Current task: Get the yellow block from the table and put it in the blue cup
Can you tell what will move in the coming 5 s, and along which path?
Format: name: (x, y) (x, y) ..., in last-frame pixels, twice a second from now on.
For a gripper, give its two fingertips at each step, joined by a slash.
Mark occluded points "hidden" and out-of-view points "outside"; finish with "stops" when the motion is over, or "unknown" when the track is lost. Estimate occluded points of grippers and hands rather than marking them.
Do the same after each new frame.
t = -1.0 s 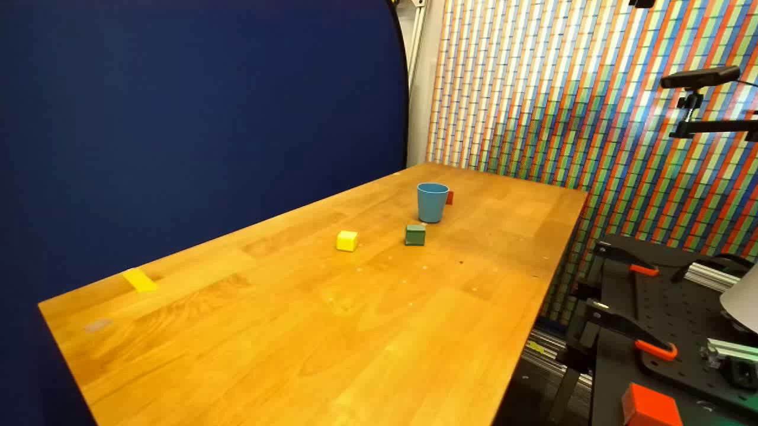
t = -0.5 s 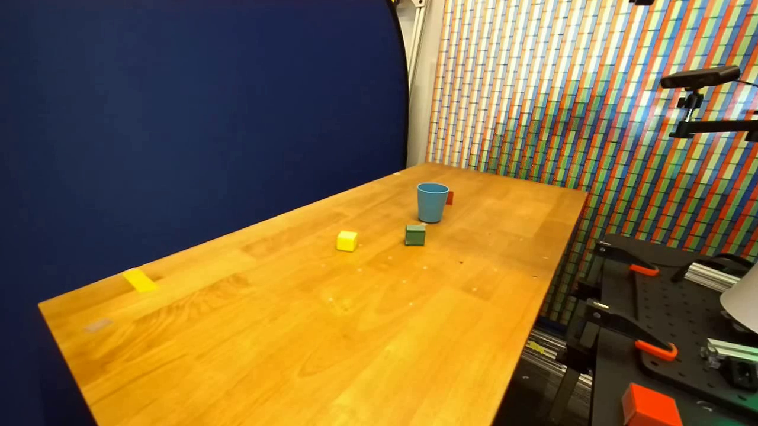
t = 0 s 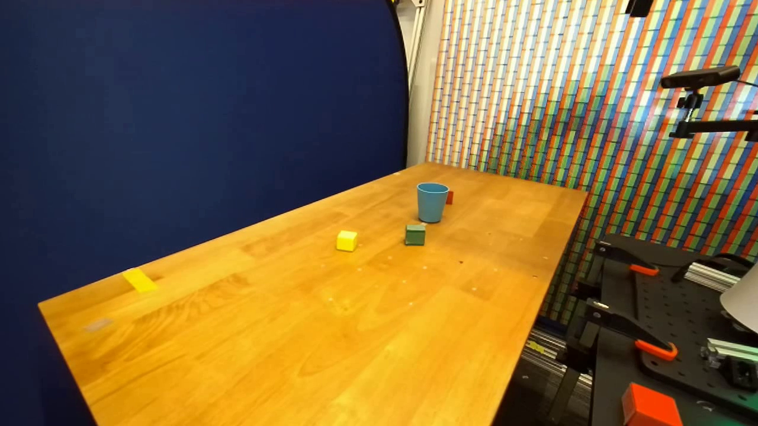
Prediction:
yellow block: (347, 241) (347, 241) (347, 241) (347, 241) (347, 241) (346, 242) (343, 243) (341, 247) (354, 226) (395, 175) (433, 155)
gripper: (632, 13)/(637, 18) (549, 100)/(555, 115) (475, 168)/(484, 188) (414, 208)/(424, 229) (386, 219)/(395, 241) (367, 234)/(376, 255) (351, 242)/(361, 265) (340, 246)/(350, 266) (348, 238)/(352, 246) (397, 172)/(398, 180) (440, 151)/(440, 159)

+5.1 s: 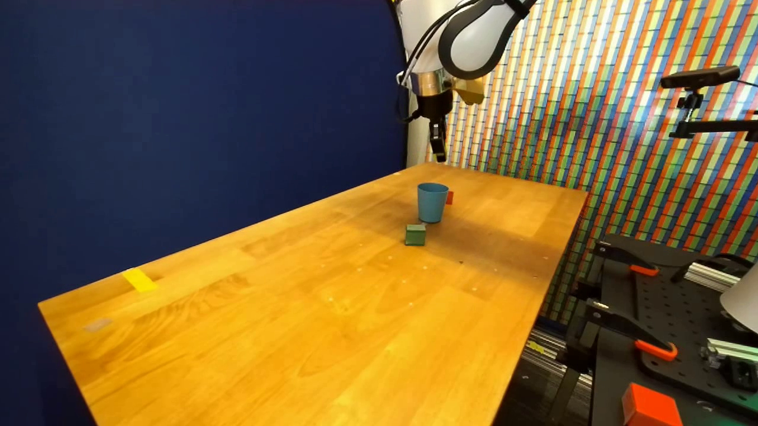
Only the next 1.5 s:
yellow block: (438, 154) (444, 163) (440, 169) hidden
gripper: (442, 153)/(442, 160) (448, 161)/(447, 169) (444, 169)/(443, 176) (442, 166)/(440, 180)

